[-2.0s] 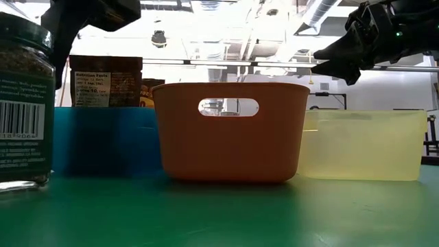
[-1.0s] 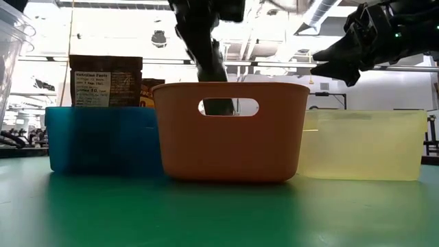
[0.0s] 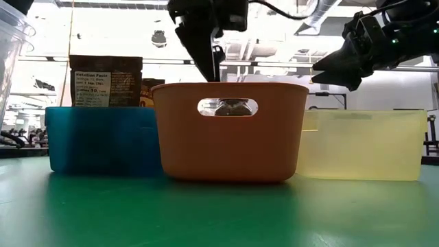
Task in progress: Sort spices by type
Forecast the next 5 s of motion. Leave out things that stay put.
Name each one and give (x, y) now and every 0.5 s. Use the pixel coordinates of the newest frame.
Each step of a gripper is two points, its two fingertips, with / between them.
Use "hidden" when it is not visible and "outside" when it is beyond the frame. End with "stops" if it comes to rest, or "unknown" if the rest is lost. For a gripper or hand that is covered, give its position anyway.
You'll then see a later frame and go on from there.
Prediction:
robot's left gripper: (215, 92)/(208, 80) (206, 97)/(210, 94) (206, 98)/(214, 96) (200, 112)/(211, 110) (196, 118)/(208, 116) (191, 120)/(203, 118) (195, 119)/(207, 117) (193, 120)/(204, 118) (194, 126)/(204, 125) (197, 124)/(203, 125) (199, 122)/(204, 123)

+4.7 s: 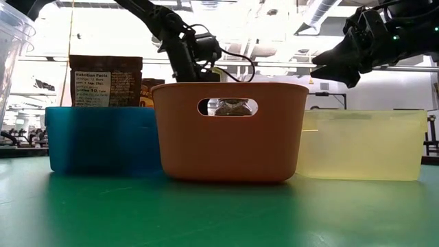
green-labelled spice jar with white lid sticker: hidden (218, 112) (237, 57) (240, 49) (230, 80) (219, 110) stops
robot's left gripper: (198, 124)/(203, 125) (208, 105)/(213, 105) (230, 51)/(233, 43) (230, 0)/outside (209, 63)/(210, 47) (213, 93)/(212, 78) (220, 65)/(223, 49) (219, 86)/(226, 82) (204, 97)/(206, 98) (187, 107)/(184, 108) (188, 90)/(186, 91)
robot's right gripper: (311, 62)/(310, 76) (311, 63)/(310, 77) (312, 63)/(310, 77) (311, 60)/(310, 75) (312, 54)/(309, 70) (312, 56)/(310, 72) (312, 57)/(310, 73) (313, 61)/(311, 76) (311, 77)/(309, 87) stops

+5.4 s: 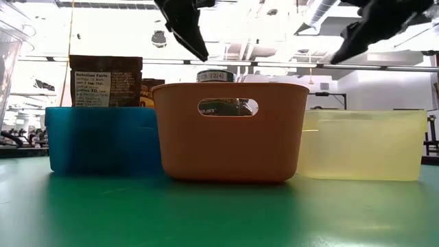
white-labelled spice jar: hidden hidden hidden hidden hidden hidden hidden hidden hidden (430, 106) (354, 100)
robot's left gripper: (205, 61)/(205, 57) (199, 57)/(198, 55) (197, 58)/(196, 56) (196, 59)/(194, 57) (196, 59)/(193, 59) (188, 61)/(184, 62) (189, 43)/(186, 40) (187, 48)/(184, 44) (172, 40)/(171, 32) (168, 32)/(169, 19) (169, 34)/(169, 23)
robot's right gripper: (341, 57)/(331, 65) outside/(426, 79) outside outside outside/(417, 88) outside/(419, 90) outside outside outside outside/(430, 119) (355, 99)/(358, 99)

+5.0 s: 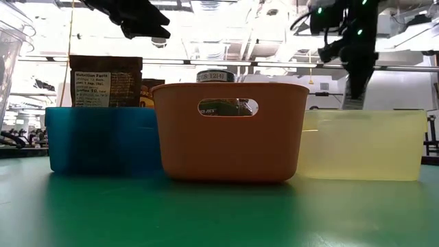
white-labelled spice jar: (354, 100) (353, 121) hidden hidden hidden hidden hidden hidden hidden hidden hidden
robot's left gripper: (169, 34)/(169, 23) (169, 35)/(168, 26) (166, 40)/(165, 32) (165, 42)/(164, 33) (165, 42)/(163, 34) (165, 42)/(163, 34) (165, 43)/(163, 35) (161, 47)/(165, 41) (168, 30)/(173, 20) (165, 35)/(170, 26) (165, 34)/(170, 26)
robot's right gripper: (355, 99)/(358, 99) (347, 113)/(356, 112) (334, 128)/(346, 126) (335, 132)/(346, 129) (342, 133)/(350, 131) (347, 141)/(352, 138) (337, 116)/(342, 113) (271, 86)/(273, 86) (235, 93)/(238, 96) (221, 105)/(222, 105) (223, 109)/(224, 109)

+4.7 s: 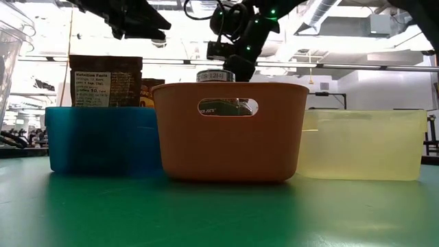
robot's left gripper: (165, 35)/(170, 26) (165, 34)/(170, 26) (165, 35)/(170, 28) (165, 36)/(170, 28) (164, 36)/(169, 29) (165, 33)/(171, 25) (166, 32)/(171, 24) (166, 32)/(171, 25) (166, 32)/(171, 25) (166, 45)/(173, 40) (172, 49)/(180, 45)
robot's right gripper: (220, 104)/(220, 105) (225, 120)/(226, 119) (221, 135)/(226, 134) (231, 134)/(234, 134) (268, 111)/(271, 113) (322, 93)/(329, 93) (349, 120)/(360, 117) (352, 136)/(365, 131) (351, 120)/(364, 116) (325, 86)/(333, 87) (295, 87)/(289, 89)

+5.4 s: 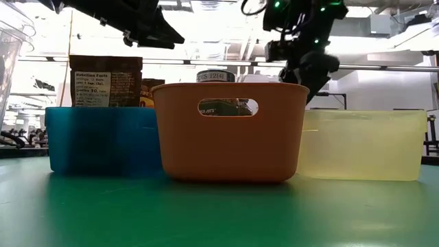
reddish-brown spice jar: hidden hidden hidden hidden (311, 71) (320, 101) (326, 127) (329, 136) (331, 139) stops
robot's left gripper: (174, 45)/(182, 41) (174, 45)/(182, 41) (174, 45)/(182, 41) (174, 45)/(182, 41) (176, 37)/(184, 32) (177, 32)/(184, 25) (177, 32)/(184, 26) (177, 32)/(184, 26) (171, 36)/(179, 33) (150, 39)/(157, 35) (149, 38)/(155, 34)
robot's right gripper: (295, 112)/(285, 112) (299, 134)/(290, 133) (296, 151)/(290, 149) (294, 116)/(289, 116) (314, 87)/(306, 91) (316, 114)/(308, 117) (323, 145)/(315, 143) (320, 117)/(310, 120) (253, 86)/(251, 90) (187, 98)/(194, 101) (172, 111)/(180, 112)

